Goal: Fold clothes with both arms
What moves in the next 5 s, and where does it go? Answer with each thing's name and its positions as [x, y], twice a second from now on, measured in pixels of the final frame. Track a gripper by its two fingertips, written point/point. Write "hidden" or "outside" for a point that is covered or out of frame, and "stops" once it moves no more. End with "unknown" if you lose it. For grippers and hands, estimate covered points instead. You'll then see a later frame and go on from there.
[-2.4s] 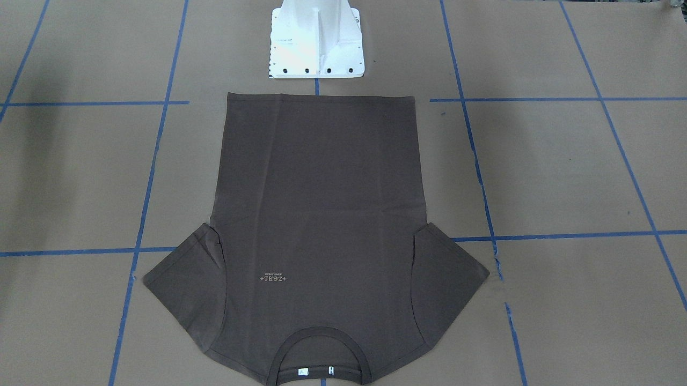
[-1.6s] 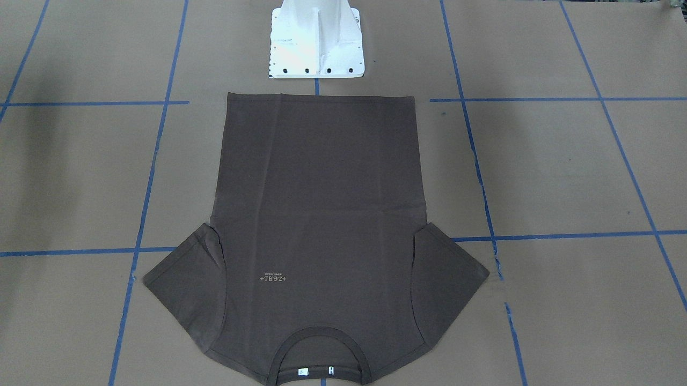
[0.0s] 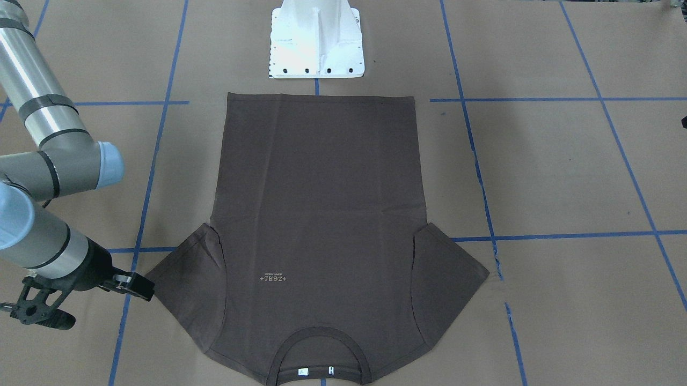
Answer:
robot's left gripper: outside/[684, 126] outside/[684, 126] outside/[684, 126] outside/[682, 124] outside/[680, 123] outside/[677, 121] outside/[674, 124] [637, 173]/[597, 161] [558, 237]/[518, 238] [524, 270]/[487, 277] [499, 273]/[470, 279]
robot's right gripper: [149, 295]/[110, 287] [164, 293]/[131, 284] [164, 287]/[136, 280] [163, 284]/[146, 280] [167, 280]/[166, 279] [227, 278]/[226, 278] [259, 288]/[253, 287] [254, 265]/[221, 260] [188, 226]/[151, 220] [171, 208]/[136, 203] [170, 207]/[134, 202]

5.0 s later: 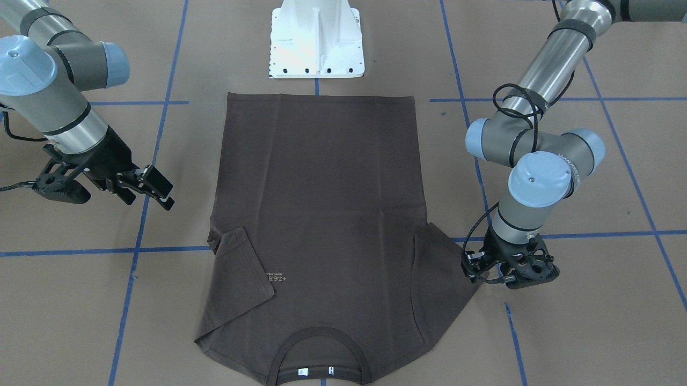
robot's left gripper: [500, 273]/[470, 280] [494, 274]/[469, 279] [493, 274]/[473, 279] [488, 277]/[478, 279] [468, 278]/[467, 278] [426, 267]/[425, 267] [413, 277]/[412, 277] [404, 275]/[394, 277] [398, 221]/[370, 221] [403, 193]/[375, 191] [404, 192]/[376, 189]
robot's right gripper: [170, 207]/[134, 202] [170, 207]/[135, 202] [171, 206]/[135, 202] [171, 206]/[135, 201] [170, 205]/[134, 200] [171, 202]/[135, 198] [168, 201]/[133, 196] [168, 200]/[134, 195] [192, 181]/[157, 177] [253, 127]/[224, 120] [257, 101]/[234, 92]

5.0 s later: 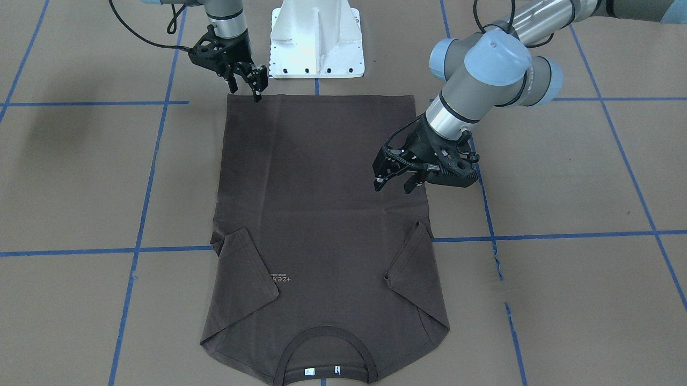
dark brown T-shirt: [323, 240] [323, 240] [323, 240] [322, 239] [321, 238] [321, 238] [321, 237] [321, 237] [321, 237] [322, 233] [324, 224]
robot's left gripper: [404, 192]/[376, 189] [404, 192]/[376, 189] [404, 192]/[376, 189] [405, 194]/[378, 191] [405, 184]/[377, 181] [409, 132]/[384, 134] [417, 117]/[395, 122] [418, 109]/[398, 115] [415, 103]/[398, 108] [411, 98]/[396, 103] [402, 94]/[402, 94]
robot's right gripper: [258, 101]/[234, 92] [250, 99]/[230, 90] [242, 103]/[224, 94] [233, 102]/[229, 100] [234, 98]/[233, 98] [236, 91]/[236, 91] stops

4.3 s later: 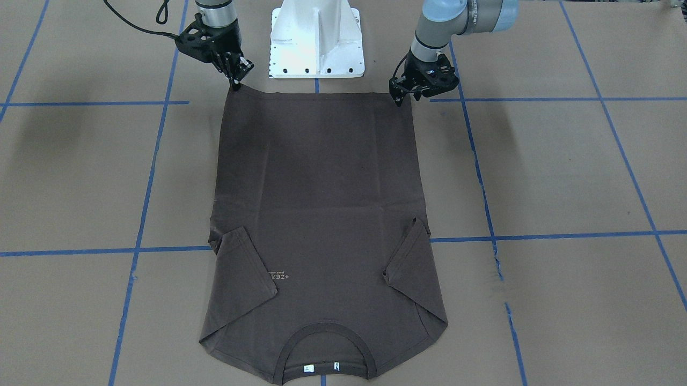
dark brown T-shirt: [321, 237] [323, 228] [326, 219] [328, 226] [330, 238] [332, 254] [334, 260] [335, 264] stops
robot's left gripper: [413, 100]/[396, 105] [407, 99]/[399, 102] [401, 75]/[400, 75] [397, 70]/[396, 71] [412, 146]/[411, 146] [451, 224]/[450, 224] [453, 267]/[452, 267] [458, 285]/[457, 286] [451, 249]/[437, 253] [439, 222]/[425, 223] [444, 225]/[429, 227]
robot's right gripper: [236, 90]/[236, 90] [236, 91]/[235, 90] [238, 80]/[238, 80] [237, 73]/[236, 73] [232, 137]/[231, 137] [215, 228]/[214, 228] [219, 278]/[218, 278] [219, 290]/[218, 289] [233, 255]/[207, 245] [242, 210]/[219, 198] [243, 200]/[221, 187]

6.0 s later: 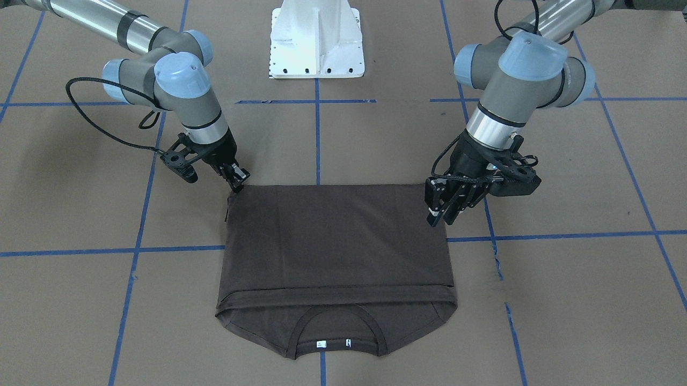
dark brown T-shirt: [336, 267] [294, 194] [265, 141] [263, 135] [261, 129] [261, 128] [261, 128] [261, 128] [273, 145] [293, 172] [309, 197]
robot's left gripper: [446, 224]/[430, 225] [443, 220]/[428, 221] [438, 211]/[422, 211] [412, 167]/[397, 170] [381, 125]/[367, 129] [376, 119]/[361, 123] [374, 123]/[360, 127] [372, 127]/[362, 130] [378, 133]/[378, 133] [397, 187]/[396, 188] [394, 272]/[393, 272]
robot's right gripper: [237, 190]/[237, 190] [230, 122]/[230, 122] [228, 28]/[227, 27] [235, 41]/[215, 34] [219, 104]/[194, 92] [210, 119]/[186, 105] [208, 121]/[184, 106] [209, 123]/[184, 108] [211, 124]/[187, 109] [216, 124]/[191, 110] [228, 129]/[203, 116]

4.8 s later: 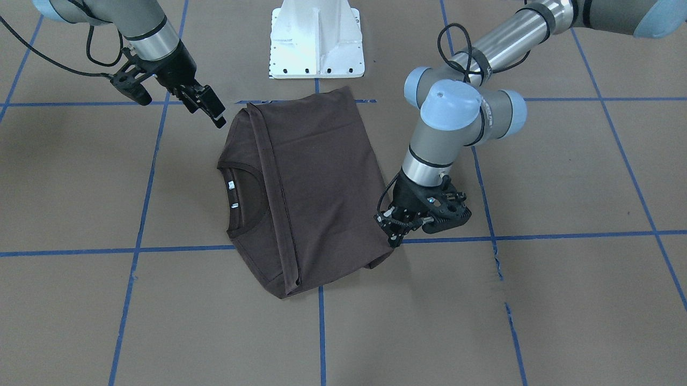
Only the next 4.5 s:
dark brown T-shirt: [306, 191] [316, 208] [325, 224] stops
robot's left gripper: [393, 246]/[392, 246] [399, 298]/[398, 298] [401, 290]/[389, 291] [419, 244]/[403, 244] [422, 242]/[407, 242] [425, 242]/[409, 243] [427, 242]/[412, 243] stops
robot's right gripper: [222, 126]/[197, 113] [239, 136]/[214, 123] [260, 149]/[233, 135] [292, 137]/[258, 133] [302, 131]/[268, 130] [303, 132]/[269, 133] [294, 131]/[260, 132] [278, 134]/[244, 136] [242, 129]/[206, 133] [275, 136]/[239, 135]

